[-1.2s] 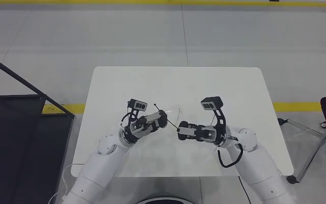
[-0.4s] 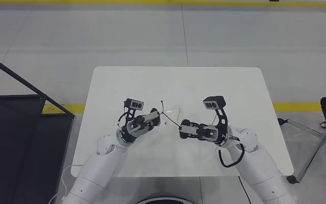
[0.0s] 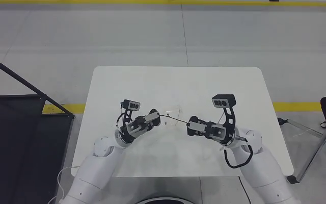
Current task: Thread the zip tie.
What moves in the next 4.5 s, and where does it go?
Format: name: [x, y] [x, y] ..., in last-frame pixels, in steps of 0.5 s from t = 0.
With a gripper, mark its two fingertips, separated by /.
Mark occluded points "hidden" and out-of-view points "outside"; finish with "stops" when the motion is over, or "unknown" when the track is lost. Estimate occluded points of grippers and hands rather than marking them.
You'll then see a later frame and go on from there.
robot's left gripper: [159, 113]/[159, 113] [159, 115]/[159, 115] [159, 115]/[159, 115] [143, 105]/[134, 111] [137, 105]/[131, 112] stops
robot's right gripper: [188, 124]/[187, 124] [193, 123]/[193, 123] [191, 125]/[191, 125] [187, 131]/[187, 131] [181, 129]/[181, 129] [180, 127]/[180, 126] [178, 127]/[178, 127] [175, 128]/[176, 127] [175, 128]/[176, 126] [173, 130]/[178, 124]

